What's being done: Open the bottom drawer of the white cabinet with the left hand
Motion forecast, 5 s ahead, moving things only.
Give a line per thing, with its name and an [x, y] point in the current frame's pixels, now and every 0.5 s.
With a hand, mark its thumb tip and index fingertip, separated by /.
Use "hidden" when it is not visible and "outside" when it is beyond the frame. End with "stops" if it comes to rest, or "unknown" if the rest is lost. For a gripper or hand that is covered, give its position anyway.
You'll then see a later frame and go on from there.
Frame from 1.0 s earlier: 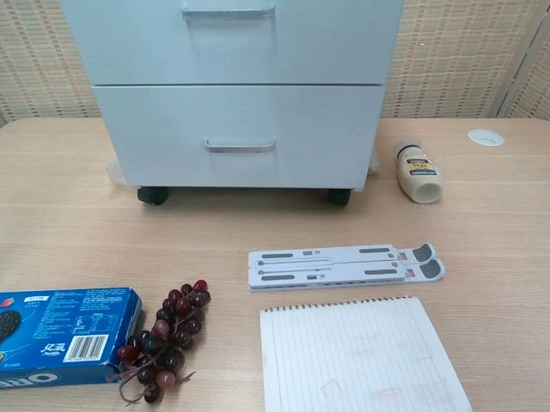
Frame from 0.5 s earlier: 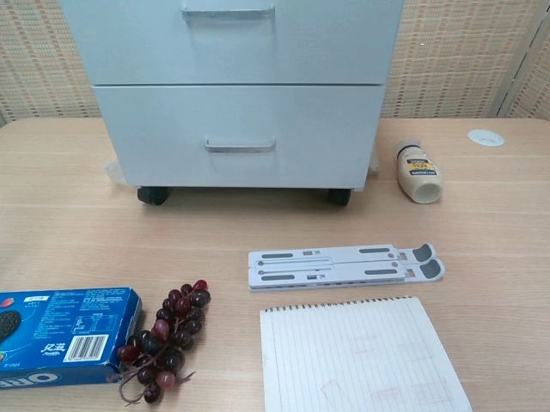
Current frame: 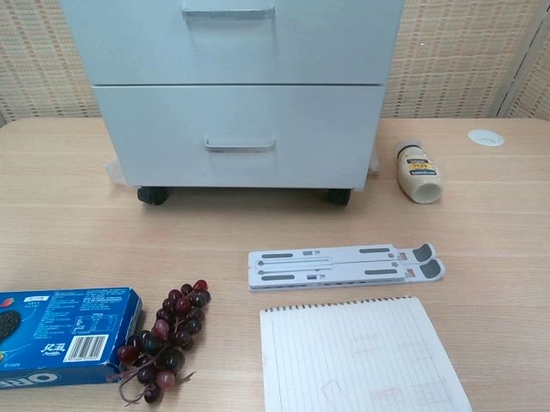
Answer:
white drawer with metal handle: [242, 136] [242, 136] [242, 136] [242, 136] [242, 136] [242, 136] [241, 139] [239, 145] [238, 151] [237, 157] [235, 164]
left robot hand: outside [102, 154]/[167, 125] [166, 145]/[220, 119] [195, 147]/[238, 128] [199, 151]/[235, 138] [201, 153]/[234, 144] [203, 156]/[233, 152] [198, 163]/[230, 162] [192, 172]/[227, 173] [184, 182]/[222, 182] [180, 195]/[220, 194]

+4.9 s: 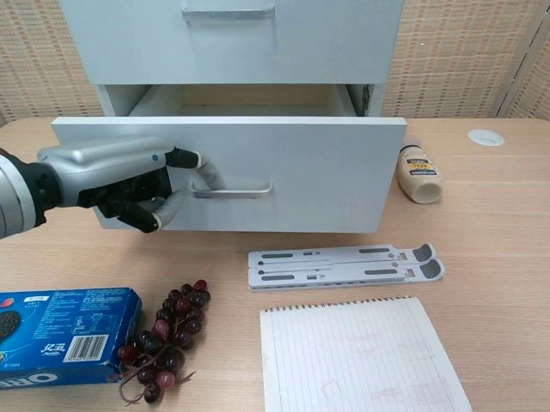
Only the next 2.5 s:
white drawer with metal handle: [235, 162] [234, 169] [233, 175] [231, 182] stops
left robot hand: [181, 193]/[221, 191] [177, 204]/[218, 203] [171, 212]/[213, 214] [171, 221]/[216, 222] [135, 162]/[173, 180] [30, 98]/[43, 142]

